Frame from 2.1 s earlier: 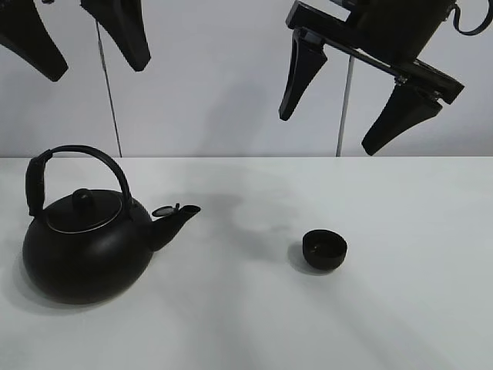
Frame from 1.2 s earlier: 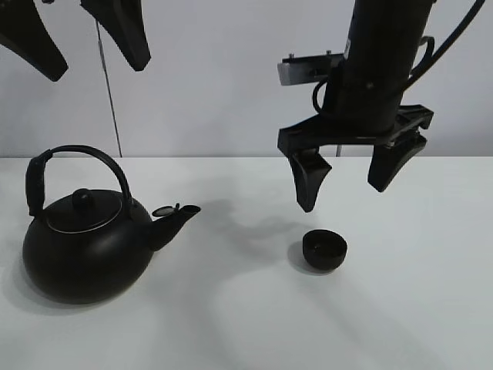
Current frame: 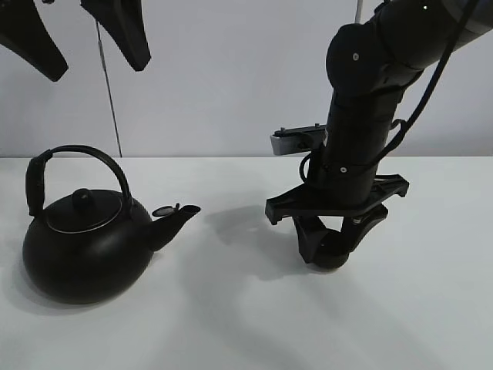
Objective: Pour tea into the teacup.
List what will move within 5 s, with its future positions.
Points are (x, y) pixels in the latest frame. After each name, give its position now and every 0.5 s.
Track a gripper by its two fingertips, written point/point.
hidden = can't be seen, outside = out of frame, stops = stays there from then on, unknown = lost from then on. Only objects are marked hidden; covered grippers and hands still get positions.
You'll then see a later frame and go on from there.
small black teacup: (327, 249) (309, 212) (263, 240) (263, 253) stops
right gripper: (308, 261)/(347, 251) (286, 223)/(328, 215) (241, 255)/(281, 243) (243, 268)/(282, 254) (242, 270)/(287, 252) (254, 217)/(314, 208) (274, 143)/(346, 150) (283, 118)/(358, 133) stops

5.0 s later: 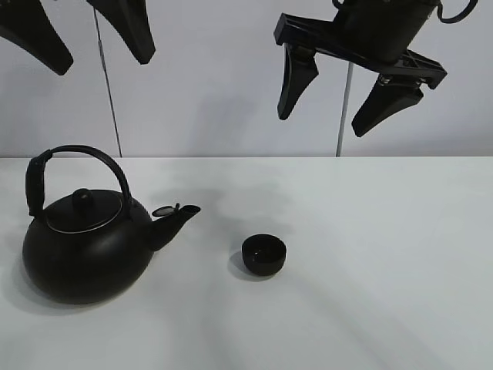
left gripper: (62, 73)/(146, 63) (62, 73)/(146, 63) (62, 73)/(146, 63) (62, 73)/(146, 63) (62, 73)/(146, 63) (64, 70)/(147, 60) (54, 46)/(133, 42) (31, 93)/(88, 91) (7, 139)/(43, 141) (1, 166)/(43, 171) (6, 175)/(58, 183)
right gripper: (282, 119)/(357, 136) (277, 109)/(351, 127) (270, 88)/(340, 108) (264, 65)/(332, 87) (263, 59)/(330, 82) (263, 88)/(335, 115) (267, 102)/(341, 127) (268, 105)/(342, 130) (269, 108)/(343, 132) stops

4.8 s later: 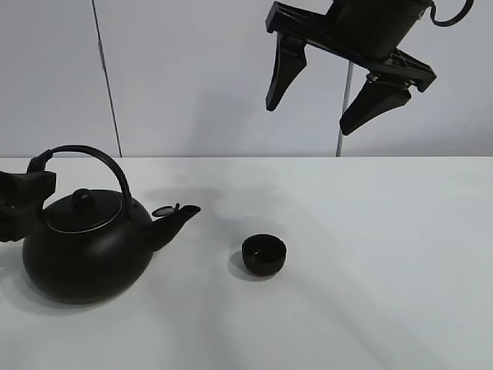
black teapot: (94, 237) (94, 237) (94, 237) (94, 237) (94, 237) (94, 237) (94, 237) (107, 231) (119, 225) (131, 218) (147, 212)
left gripper: (2, 176)/(55, 182) (12, 175)/(61, 184) (21, 170)/(68, 181) (28, 156)/(73, 166) (32, 156)/(76, 166) (42, 166)/(76, 175) (52, 177)/(71, 182) (67, 168)/(84, 173) (81, 159)/(98, 165) (96, 149)/(112, 155) (120, 139)/(135, 147)

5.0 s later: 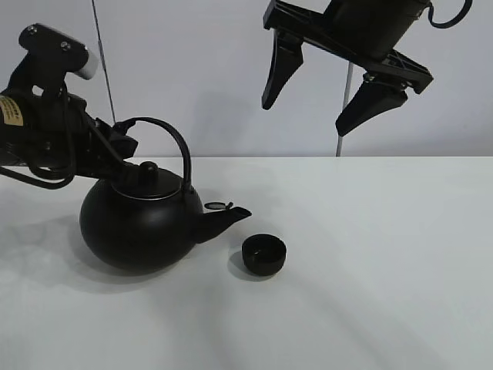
black teapot: (148, 211) (152, 205) (154, 203) (157, 197) (162, 204) (161, 206) (161, 205) (162, 205) stops
left gripper: (122, 139)/(136, 146) (127, 134)/(142, 142) (132, 132)/(147, 139) (136, 125)/(151, 133) (144, 131)/(158, 140) (145, 133)/(159, 142) (146, 131)/(160, 140) (151, 133)/(165, 141) (154, 134)/(168, 143) stops

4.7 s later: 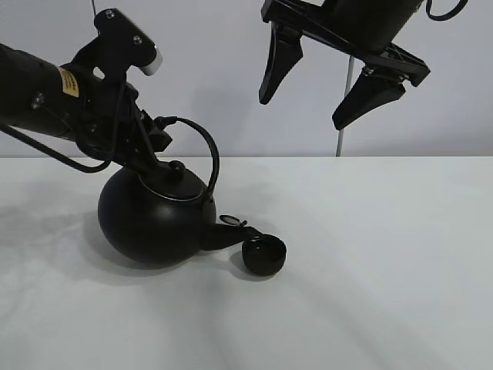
black teapot: (164, 207) (163, 209) (164, 209) (172, 206) (168, 212) (145, 217) (127, 222) (124, 228) (121, 233) (117, 234) (117, 234)
left gripper: (156, 135)/(169, 143) (155, 136)/(169, 144) (155, 136)/(169, 144) (152, 135)/(167, 143) (133, 144)/(150, 151) (105, 149)/(122, 155) (84, 153)/(100, 159) (84, 157)/(100, 163) (83, 159)/(100, 167) (76, 148)/(105, 158) (49, 142)/(109, 165)

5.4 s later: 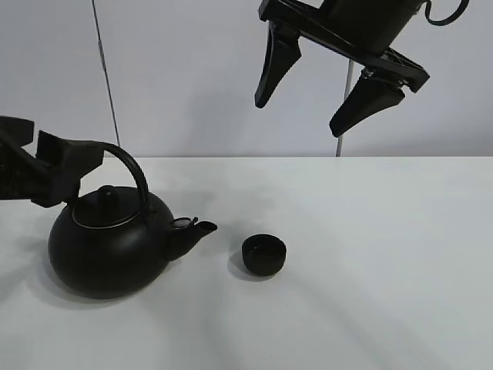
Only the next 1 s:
left gripper: (33, 128)/(102, 153) (23, 85)/(95, 84) (29, 84)/(100, 64)

